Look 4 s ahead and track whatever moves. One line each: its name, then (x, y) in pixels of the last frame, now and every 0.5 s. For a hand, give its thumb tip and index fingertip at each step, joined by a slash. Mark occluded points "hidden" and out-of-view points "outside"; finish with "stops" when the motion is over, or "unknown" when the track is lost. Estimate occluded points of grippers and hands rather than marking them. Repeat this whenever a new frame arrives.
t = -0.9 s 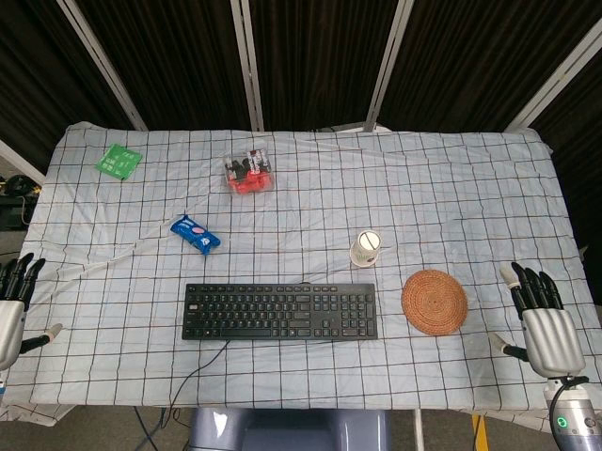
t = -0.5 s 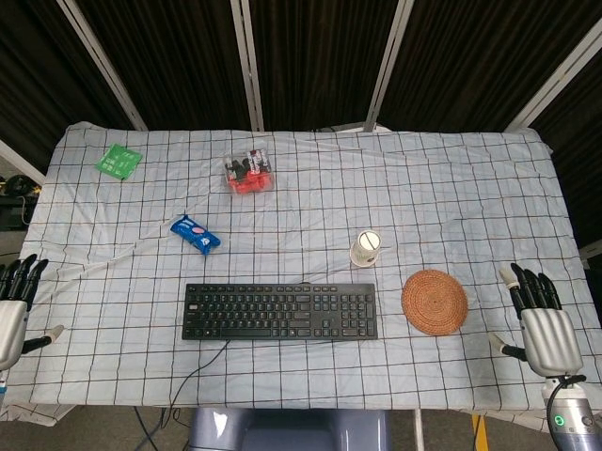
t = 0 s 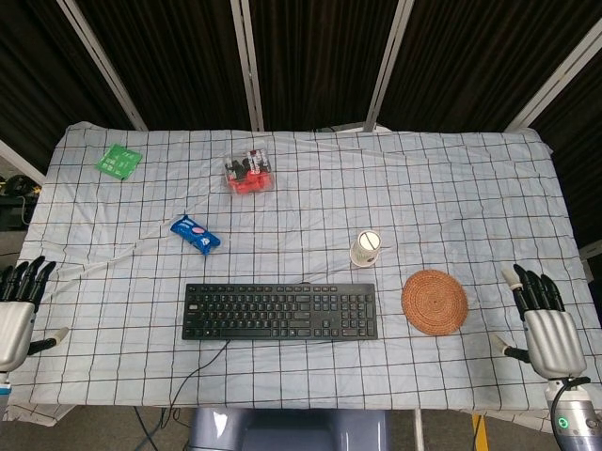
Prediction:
left robot hand: (67, 330)/(54, 263) (64, 329)/(49, 262) (60, 326)/(43, 260) stops
right robot hand: (494, 336)/(504, 270) (450, 332)/(448, 276) (406, 330)/(394, 288) (373, 342)/(361, 305) (371, 346)/(361, 311) (377, 344)/(368, 311) (379, 343)/(369, 310) (379, 343)/(368, 310) (387, 313)/(383, 261)

